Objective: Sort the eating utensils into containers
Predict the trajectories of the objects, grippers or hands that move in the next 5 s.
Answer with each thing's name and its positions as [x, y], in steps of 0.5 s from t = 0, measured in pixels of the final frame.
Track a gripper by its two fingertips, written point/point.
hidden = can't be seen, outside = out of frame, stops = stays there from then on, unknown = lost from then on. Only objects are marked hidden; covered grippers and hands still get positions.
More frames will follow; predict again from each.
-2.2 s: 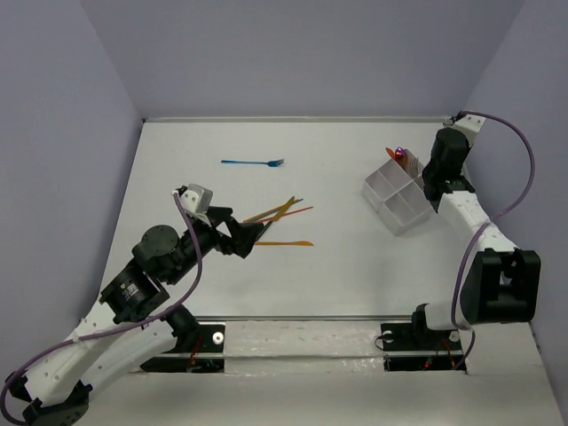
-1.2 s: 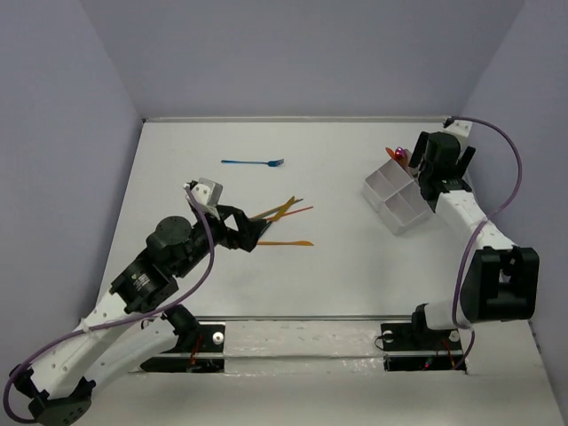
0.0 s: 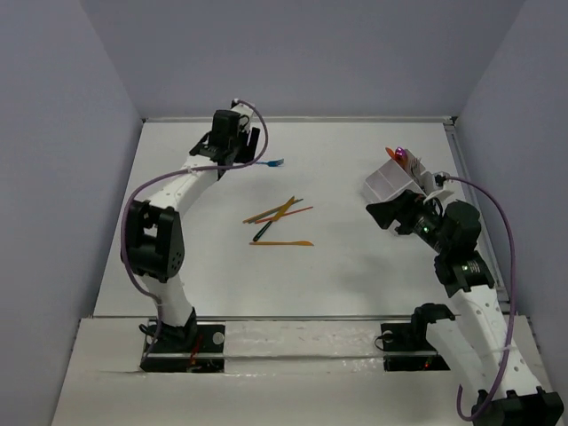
blue fork: [253, 162] [253, 162] [253, 162] [253, 166] [253, 176] [255, 176] [269, 169] [317, 182] [327, 194] [335, 193] [343, 194]
robot's left gripper: [229, 146]/[250, 153] [247, 156]/[264, 167] [252, 155]/[264, 162] [259, 160]/[262, 162] [258, 171]/[260, 173] [257, 174]/[257, 175] [274, 153]/[275, 153] [321, 181]/[321, 181] [332, 187]/[333, 187] [340, 185]/[341, 185] [340, 186]/[349, 193]
robot's right gripper: [367, 206]/[385, 207] [359, 212]/[376, 211] [358, 213]/[374, 212] [358, 212]/[375, 212] [360, 211]/[377, 210] [357, 211]/[374, 211] [341, 199]/[356, 202] [333, 171]/[346, 175] [333, 169]/[345, 174] [331, 173]/[337, 176] [337, 173]/[337, 173]

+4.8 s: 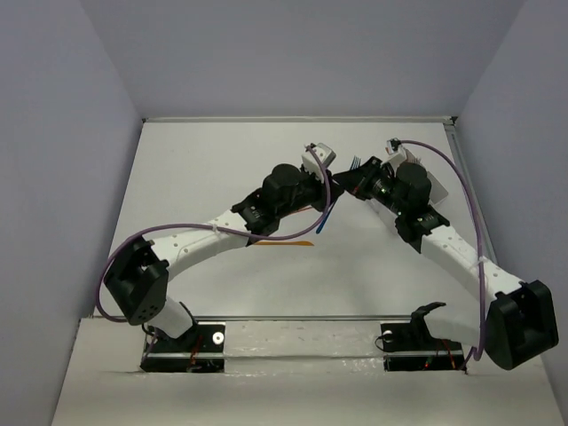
blue fork: [338, 195] [353, 191] [417, 169] hidden hidden [420, 177] hidden [420, 177] stops
robot's left gripper: [343, 188]/[344, 189] [322, 193]/[346, 212] [285, 216]/[310, 235] [277, 220]/[302, 238] [274, 220]/[300, 236] [271, 220]/[298, 235] [268, 223]/[297, 233] [262, 222]/[275, 224] [264, 222]/[276, 224] [260, 227]/[272, 229] [268, 224]/[271, 225]
robot's right gripper: [335, 174]/[335, 174] [355, 167]/[355, 168] [435, 145]/[436, 145] [463, 140]/[463, 140] [455, 144]/[456, 145] [433, 144]/[459, 154] [412, 134]/[441, 146] [365, 192]/[386, 197] [354, 207]/[371, 209] stops

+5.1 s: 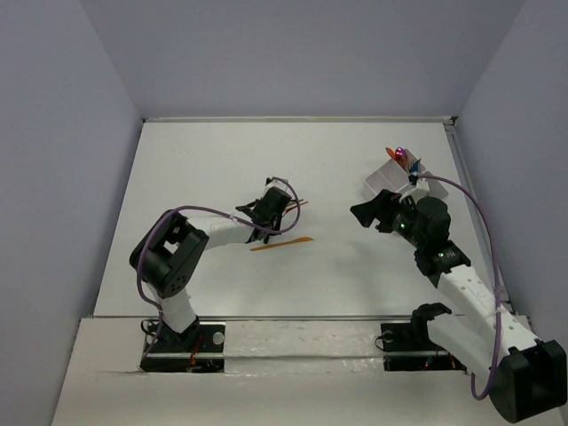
gold knife with dark handle: [275, 216] [302, 202] [322, 202] [332, 204] [336, 201] hidden hidden hidden hidden hidden hidden
robot's left gripper: [269, 224]/[272, 225] [298, 202]/[301, 203] [319, 211]/[322, 213] [326, 212]/[328, 214] [321, 210]/[334, 217] [294, 212]/[322, 226] [274, 215]/[304, 228] [269, 220]/[299, 233] [267, 221]/[298, 233] [265, 224]/[294, 234] [261, 236]/[287, 243]
robot's right gripper: [350, 208]/[367, 210] [332, 209]/[349, 211] [322, 197]/[337, 200] [319, 204]/[324, 205] [326, 200]/[326, 200] [351, 162]/[351, 163] [387, 139]/[388, 139] [393, 141]/[394, 141] [396, 149]/[397, 149] [386, 157]/[405, 159] [376, 145]/[402, 151]

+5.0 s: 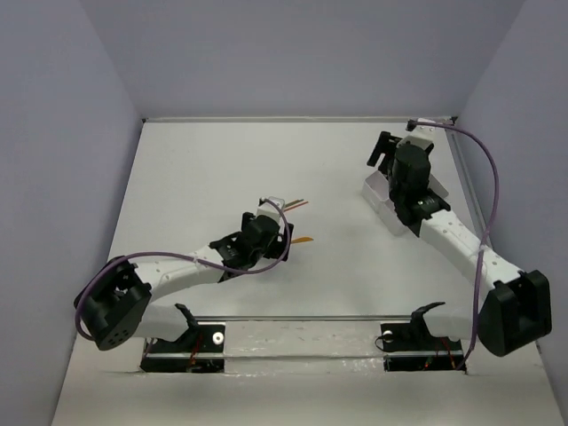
orange plastic knife: [282, 244] [282, 244] [283, 244] [285, 244] [289, 242] [301, 234] [309, 232] [316, 219] [382, 160] hidden hidden
robot's left gripper: [261, 236]/[287, 243] [261, 236]/[284, 242] [271, 242]/[283, 246] [282, 246]/[284, 246] [284, 248]/[286, 248] [297, 238]/[299, 238] [304, 236]/[305, 237] [295, 231]/[313, 239] [269, 224]/[297, 235] [258, 226]/[288, 236] [256, 227]/[286, 235]
robot's right gripper: [376, 145]/[402, 151] [350, 183]/[373, 185] [347, 193]/[368, 194] [334, 205]/[358, 204] [320, 225]/[340, 226] [302, 230]/[319, 234] [303, 226]/[307, 227] [312, 210]/[312, 210] [383, 147]/[383, 147] [401, 140]/[401, 140] [402, 143]/[404, 144]

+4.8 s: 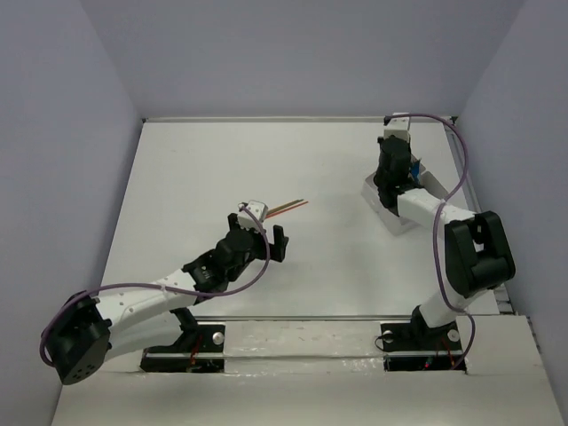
red-orange chopstick: [280, 212] [280, 212] [280, 212] [280, 212] [280, 212] [280, 211] [280, 211] [282, 213] [285, 217] [289, 221] [299, 232]
robot's left gripper: [258, 228]/[287, 237] [258, 224]/[286, 230] [263, 216]/[276, 218] [269, 211]/[281, 214] [270, 212]/[282, 216] [272, 212]/[282, 216] [271, 212]/[283, 216] [278, 210]/[287, 213] [284, 216]/[288, 217] [289, 221]/[290, 221] [302, 234]/[303, 234]
robot's right gripper: [404, 143]/[404, 143] [391, 148]/[412, 151] [374, 148]/[401, 154] [355, 192]/[377, 194] [352, 196]/[373, 198] [353, 196]/[374, 197] [351, 197]/[373, 199] [352, 198]/[373, 199] [352, 200]/[375, 202] [335, 210]/[357, 212] [322, 208]/[340, 214]

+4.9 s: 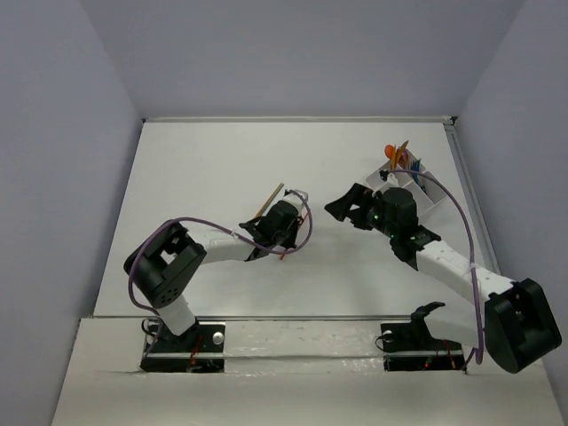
red-orange chopstick: [296, 233] [314, 228] [326, 226] [339, 211] [378, 177] [389, 166] [377, 173] [368, 178] stops
robot's left gripper: [295, 234]/[296, 235] [317, 225]/[318, 226] [325, 227]/[326, 227] [310, 221]/[333, 232] [270, 196]/[301, 202] [248, 201]/[276, 202] [254, 207]/[272, 208] [259, 209]/[271, 209] [265, 206]/[273, 207] stops
robot's right gripper: [324, 207]/[343, 213] [321, 212]/[337, 218] [322, 214]/[326, 215] [335, 201]/[335, 201] [388, 152]/[388, 152] [394, 150]/[394, 150] [386, 155]/[390, 156] [371, 151]/[392, 154] [358, 173]/[377, 176] [355, 177]/[374, 179] [353, 180]/[372, 182]

